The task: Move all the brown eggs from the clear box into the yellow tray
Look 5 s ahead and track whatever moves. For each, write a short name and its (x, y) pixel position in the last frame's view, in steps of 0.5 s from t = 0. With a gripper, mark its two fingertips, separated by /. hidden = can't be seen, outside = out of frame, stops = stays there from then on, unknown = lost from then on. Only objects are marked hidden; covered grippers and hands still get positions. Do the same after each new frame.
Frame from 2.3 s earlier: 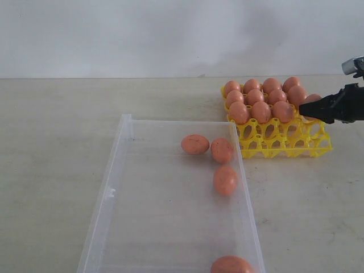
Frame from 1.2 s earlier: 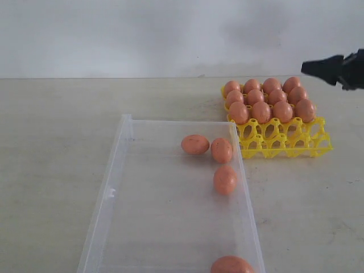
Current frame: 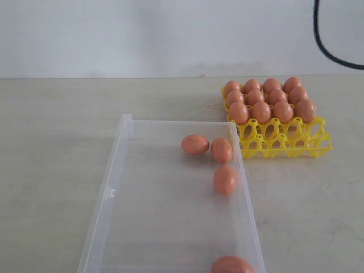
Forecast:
brown egg: (233, 268) (233, 268) (233, 268) (233, 268) (234, 268) (235, 269) (235, 269) (235, 268) (215, 229) (229, 140) (341, 60)
robot's right gripper: outside (270, 75)/(270, 75) (185, 132)/(185, 132) (200, 208)/(207, 185) (218, 228)/(220, 201) (233, 264)/(233, 235) outside/(229, 247) outside/(233, 260) (221, 270)/(224, 247) (155, 114)/(175, 105) (344, 36)/(359, 54)

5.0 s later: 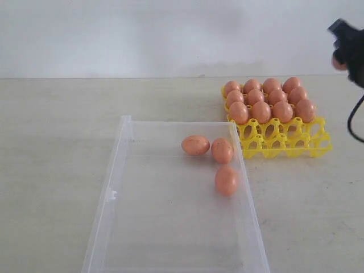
brown egg: (341, 60) (285, 90) (242, 115) (244, 118) (243, 120) (245, 126) (245, 129) (246, 129) (246, 129) hidden hidden
robot's right gripper: (344, 36)/(359, 54) (268, 80)/(274, 86) (230, 118)/(240, 113) (238, 115)/(249, 112) (232, 118)/(245, 114) (233, 120)/(250, 115) (232, 105)/(251, 101) (193, 95)/(193, 95) (232, 113)/(232, 113) (225, 156)/(225, 156) (209, 165)/(234, 154)

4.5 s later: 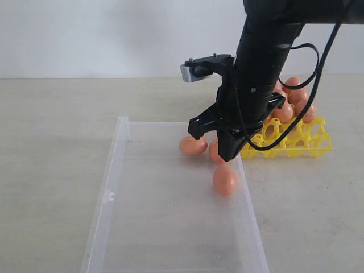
brown egg: (225, 180) (225, 180) (225, 180) (217, 184) (212, 176) (270, 97) (344, 1) (309, 46) (286, 75) (281, 89) (277, 108)
clear plastic box: (176, 199) (176, 199) (176, 199) (184, 199) (188, 200) stops
robot's right gripper: (225, 156)/(225, 156) (209, 165)/(234, 154) (202, 169)/(230, 162) (201, 190)/(229, 185) (203, 193)/(224, 187) (212, 50)/(234, 61) outside (276, 47)/(285, 52) (275, 68)/(285, 61) (265, 91)/(274, 89) (262, 102)/(269, 100)

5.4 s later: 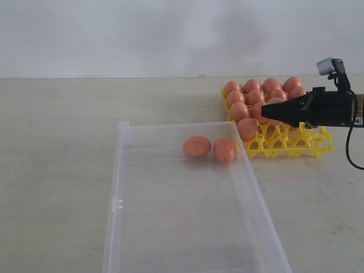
brown egg: (247, 129) (246, 129) (243, 128) (242, 129) (241, 123) stops
brown egg: (275, 111) (269, 117) (263, 121) stops
robot's right gripper: (263, 110)/(271, 107) (256, 116)/(264, 114) (251, 120)/(260, 118) (249, 122)/(259, 119) (247, 119)/(262, 115) (255, 87)/(273, 85) (233, 45)/(235, 43) (253, 48)/(254, 48) (247, 93)/(247, 93) (218, 111)/(237, 96) (211, 136)/(232, 123)

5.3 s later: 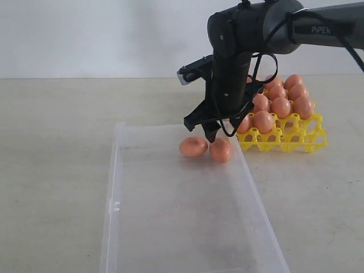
brown egg: (220, 150) (213, 151) (208, 152) (210, 156) (211, 148) (210, 76) (331, 39) (295, 84) (292, 106) (291, 111) (290, 113)
brown egg: (193, 147) (186, 148) (182, 149) (185, 149) (189, 148) (194, 152) (196, 153) (193, 151) (195, 153) stops
clear plastic box: (184, 201) (178, 202) (175, 203) (182, 202) stops
robot's right gripper: (209, 138)/(230, 126) (203, 142)/(221, 130) (189, 141)/(210, 132) (196, 156)/(217, 149) (200, 162)/(217, 154) (171, 50)/(192, 53) outside/(356, 4) (283, 79)/(290, 83) (279, 106)/(286, 106) (277, 112)/(285, 109) (278, 108)/(286, 106)

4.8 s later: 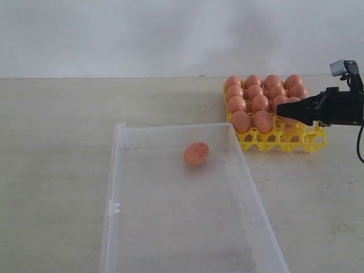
brown egg: (291, 111) (289, 115) (287, 118) (286, 121) stops
brown egg: (196, 154) (196, 154) (196, 154) (196, 154) (196, 154) (196, 154) (196, 154) (196, 154) (194, 152) (191, 151) (188, 149)
robot's right gripper: (278, 109)/(286, 106) (276, 107)/(287, 105) (284, 65)/(292, 69) outside (246, 66)/(246, 66) (162, 122)/(163, 112) (185, 153)/(177, 131) (196, 153)/(189, 132) (202, 164)/(194, 145) (198, 169)/(194, 155) (177, 157)/(189, 147)

